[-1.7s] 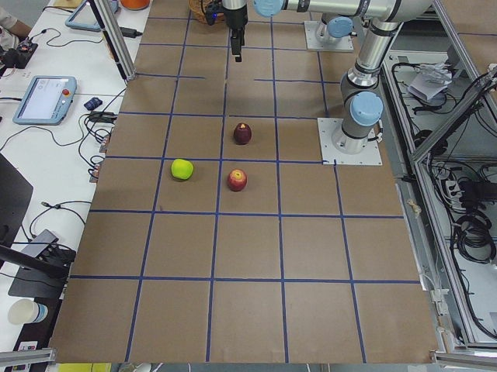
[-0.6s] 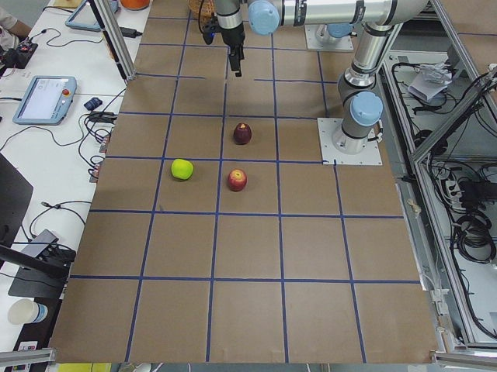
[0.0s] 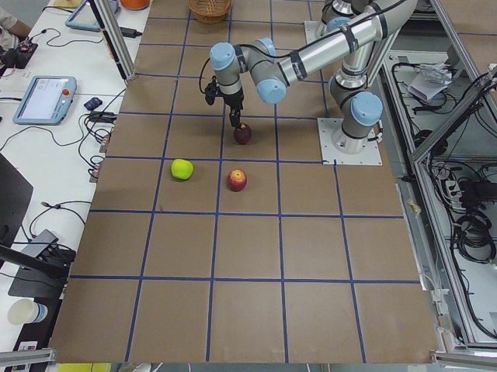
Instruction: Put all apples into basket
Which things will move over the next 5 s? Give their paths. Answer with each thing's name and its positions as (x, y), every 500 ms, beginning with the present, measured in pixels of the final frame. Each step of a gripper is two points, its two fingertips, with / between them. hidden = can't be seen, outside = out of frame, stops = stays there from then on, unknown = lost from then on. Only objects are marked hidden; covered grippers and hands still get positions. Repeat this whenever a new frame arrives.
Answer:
dark red apple: (242, 133) (243, 133) (243, 132) (243, 122) (243, 98) (244, 74) hidden hidden hidden (230, 68) (230, 68)
robot's left gripper: (239, 128)/(241, 111) (240, 135)/(241, 118) (241, 140)/(243, 123) (241, 126)/(242, 111) (244, 84)/(242, 70) (244, 76)/(244, 63) (237, 74)/(238, 58) (222, 97)/(224, 82) (225, 150)/(231, 132) (230, 175)/(238, 156) (233, 186)/(240, 167)
robot's right gripper: outside outside outside outside outside outside outside (249, 0)/outside (242, 16)/(250, 7) (223, 37)/(234, 30) (217, 55)/(229, 48)

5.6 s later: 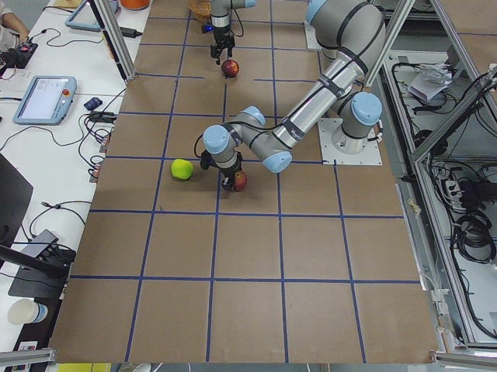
red-yellow apple: (237, 180) (238, 150) (239, 120) (240, 93) (242, 87) (245, 81) (246, 77) hidden hidden (246, 77) (246, 77)
robot's left gripper: (233, 188)/(240, 170) (223, 162)/(230, 146) (228, 119)/(233, 103) (239, 97)/(242, 82) (243, 82)/(245, 68) (246, 76)/(248, 63) (228, 80)/(230, 64) (200, 123)/(206, 105) (185, 156)/(194, 137) (179, 172)/(188, 152) (177, 176)/(186, 157)
robot's right gripper: (219, 66)/(230, 58) (222, 72)/(232, 64) (224, 73)/(232, 66) (220, 60)/(229, 53) (216, 21)/(224, 13) outside outside outside outside outside (219, 40)/(228, 30)

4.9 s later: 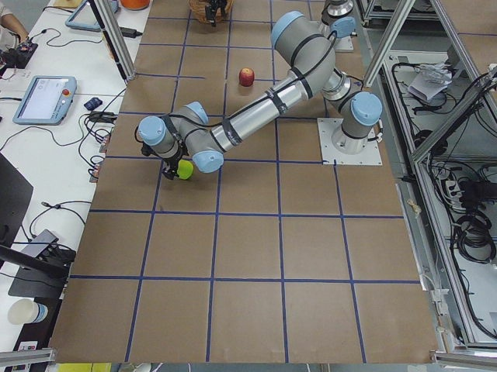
green apple: (182, 169) (182, 165) (183, 162) (199, 139) (215, 115) (230, 94) (235, 84) (241, 73) (244, 70) stops
robot's left gripper: (178, 175)/(187, 156) (177, 179)/(186, 159) (182, 171)/(188, 155) (198, 127)/(202, 111) (221, 110)/(223, 94) (229, 103)/(231, 88) (236, 94)/(237, 81) (243, 81)/(242, 69) (244, 75)/(242, 63) (246, 75)/(244, 62) (236, 71)/(233, 55)
robot's right gripper: (215, 28)/(223, 18) (225, 57)/(234, 47) (232, 73)/(242, 63) (238, 81)/(247, 70) (244, 84)/(252, 74) (238, 75)/(245, 67) (218, 36)/(225, 29) (206, 0)/outside outside outside (208, 1)/outside

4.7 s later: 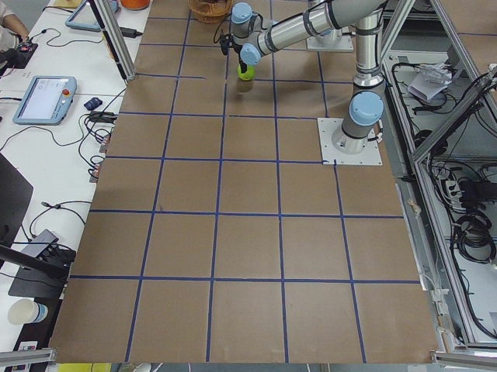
robot's left gripper: (243, 73)/(240, 58) (230, 70)/(229, 54) (226, 70)/(229, 55) (231, 58)/(234, 43) (237, 63)/(239, 48) (232, 67)/(235, 53) stops
robot's right gripper: outside (208, 1)/outside outside (205, 14)/(211, 5) (220, 44)/(230, 34) (233, 61)/(244, 51) (238, 66)/(249, 58) (239, 68)/(250, 60) (241, 70)/(252, 63) (242, 73)/(253, 66) (242, 74)/(252, 69)

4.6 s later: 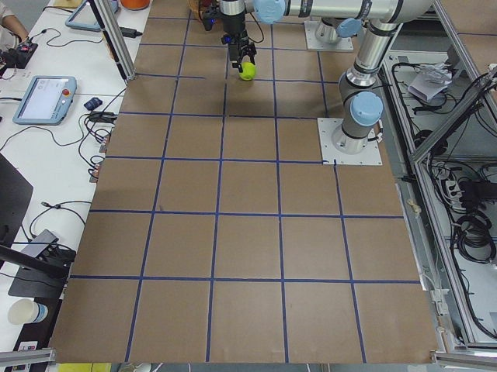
green apple: (247, 71) (242, 66) (236, 60) (233, 57) hidden hidden hidden hidden hidden (206, 3) (206, 3)
robot's right gripper: (242, 73)/(253, 67) (241, 74)/(251, 69) (237, 70)/(247, 65) (217, 39)/(228, 35) (211, 9)/(220, 3) (208, 3)/outside (207, 7)/outside (208, 9)/outside (212, 2)/outside outside outside

